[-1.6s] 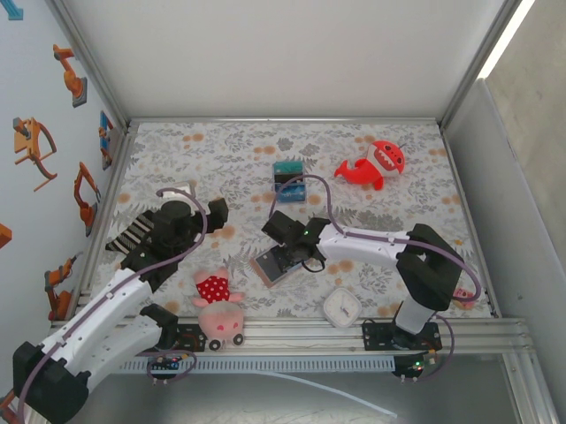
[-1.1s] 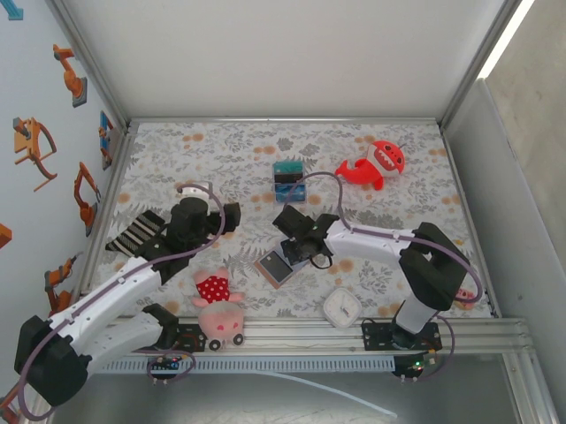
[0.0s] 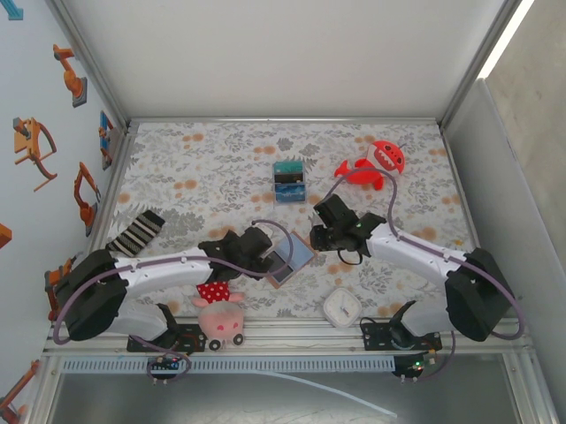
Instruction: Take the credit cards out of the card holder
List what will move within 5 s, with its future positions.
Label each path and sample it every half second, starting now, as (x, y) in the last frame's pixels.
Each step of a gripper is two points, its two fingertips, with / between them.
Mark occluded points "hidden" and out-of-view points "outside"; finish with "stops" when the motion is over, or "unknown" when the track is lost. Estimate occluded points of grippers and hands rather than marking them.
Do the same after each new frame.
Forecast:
pink card holder with clear sleeves: (288, 259) (291, 254) (294, 249) (296, 245) stops
black credit card: (278, 266) (280, 260) (282, 254) (284, 247) stops
robot's left gripper: (239, 240)/(264, 259) (239, 248)/(263, 268) (243, 249)/(267, 268) (243, 235)/(268, 250) (243, 227)/(271, 238) stops
robot's right gripper: (315, 239)/(324, 239) (315, 236)/(328, 236) (315, 237)/(329, 236) (314, 236)/(321, 236) (302, 238)/(307, 239) (295, 242)/(299, 243) (293, 242)/(296, 243) stops

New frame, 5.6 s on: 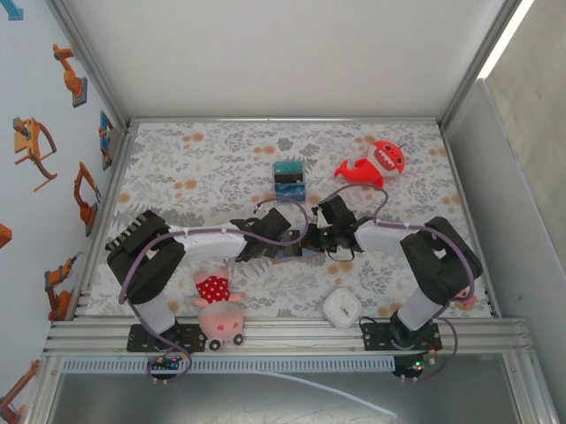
black credit card: (292, 243) (293, 243) (293, 242) (294, 242) (294, 241) (296, 240) (298, 239) (301, 236) (305, 233) (305, 232) (300, 234)
robot's left gripper: (241, 229)/(269, 241) (246, 220)/(274, 232) (251, 226)/(277, 239) (250, 226)/(277, 240) (250, 227)/(277, 240) (250, 227)/(277, 240) (249, 227)/(276, 240) (248, 227)/(275, 240) (246, 218)/(275, 230) (251, 199)/(279, 214) (275, 211)/(286, 226)
robot's right gripper: (301, 244)/(301, 244) (301, 242)/(301, 242) (300, 239)/(304, 240) (301, 244)/(306, 246) (295, 244)/(300, 246) (293, 242)/(296, 244) (293, 241)/(293, 241) (304, 238)/(304, 238) (311, 229)/(311, 229) (305, 230)/(305, 230) (298, 233)/(298, 233)

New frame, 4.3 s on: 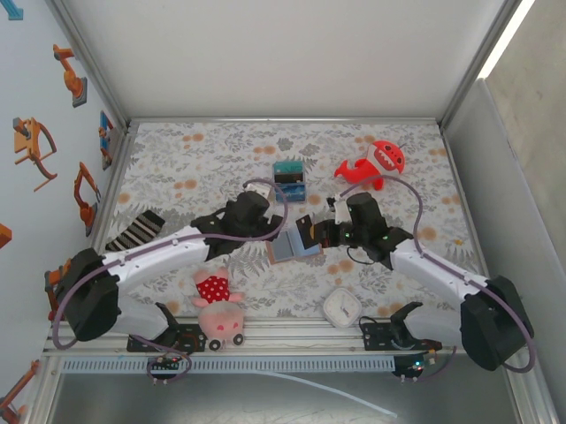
black credit card: (307, 231) (302, 233) (297, 235) (294, 236) (281, 223) (273, 206) (276, 200) (278, 202) (281, 210) (282, 218) (283, 222)
robot's left gripper: (245, 207)/(274, 218) (265, 203)/(286, 222) (280, 219)/(286, 231) (285, 232)/(285, 233) (270, 225)/(270, 226) (260, 206)/(260, 206) (267, 203)/(267, 203) (266, 203)/(269, 208) (252, 186)/(269, 208) (268, 196)/(276, 212) (278, 207)/(281, 220)
robot's right gripper: (311, 231)/(311, 231) (300, 232)/(300, 232) (296, 234)/(296, 234) (299, 233)/(299, 233) (299, 229)/(308, 221) (294, 217)/(305, 211) (287, 211)/(291, 206) (288, 208)/(288, 208) (291, 217)/(291, 217) (292, 224)/(292, 224) (292, 227)/(292, 227)

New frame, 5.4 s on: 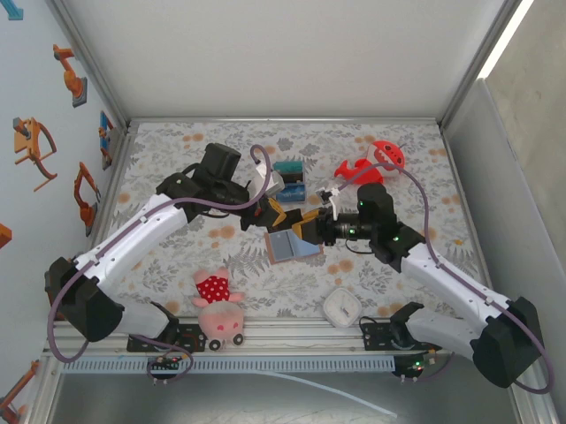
black credit card: (285, 221) (280, 204) (285, 185) (288, 175) stops
robot's left gripper: (283, 217)/(283, 217) (281, 201)/(281, 201) (288, 177)/(288, 177) (289, 170)/(289, 171) (290, 171)/(290, 171) (292, 172)/(292, 172) (291, 173)/(291, 174) (290, 172)/(290, 175) (286, 162)/(289, 180) (270, 159)/(281, 187) (259, 175)/(277, 201)
robot's right gripper: (293, 228)/(296, 223) (309, 219)/(326, 212) (330, 216)/(352, 215) (337, 215)/(359, 215) (340, 214)/(363, 215) (340, 215)/(363, 216) (339, 215)/(362, 216) (339, 216)/(362, 216) (337, 217)/(359, 218) (332, 220)/(352, 220) (324, 222)/(343, 221)

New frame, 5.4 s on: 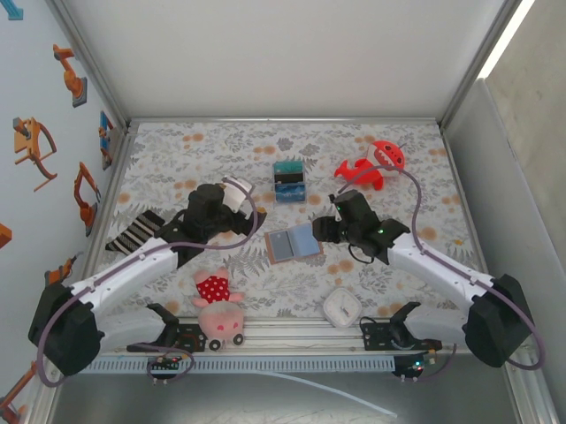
robot's left gripper: (235, 190)/(261, 210) (195, 205)/(228, 211) (174, 217)/(207, 215) (176, 221)/(209, 218) (177, 221)/(210, 219) (178, 218)/(211, 215) (184, 215)/(217, 214) (192, 213)/(224, 213) (195, 209)/(227, 210) (199, 207)/(231, 208) (212, 213)/(243, 219)
robot's right gripper: (317, 227)/(334, 225) (293, 238)/(306, 234) (272, 245)/(284, 239) (274, 250)/(288, 243) (273, 256)/(288, 248) (274, 255)/(287, 248) (280, 251)/(285, 249) (279, 255)/(282, 254) (282, 251)/(289, 248) (296, 249)/(304, 247) (313, 248)/(322, 247)

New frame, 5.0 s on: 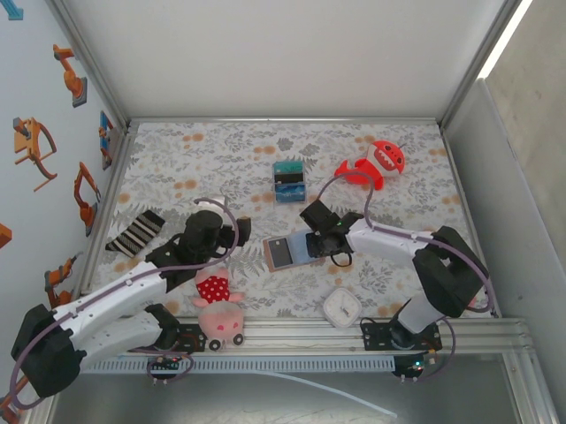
robot's left gripper: (212, 213)/(244, 219) (225, 219)/(255, 230) (239, 219)/(267, 233) (238, 227)/(266, 240) (239, 236)/(266, 250) stops
robot's right gripper: (313, 248)/(322, 247) (320, 237)/(329, 236) (317, 237)/(326, 236) (306, 239)/(313, 239) (293, 242)/(298, 243) (290, 250)/(295, 250) (288, 251)/(292, 251) (288, 252)/(291, 253) (289, 252)/(289, 252) stops

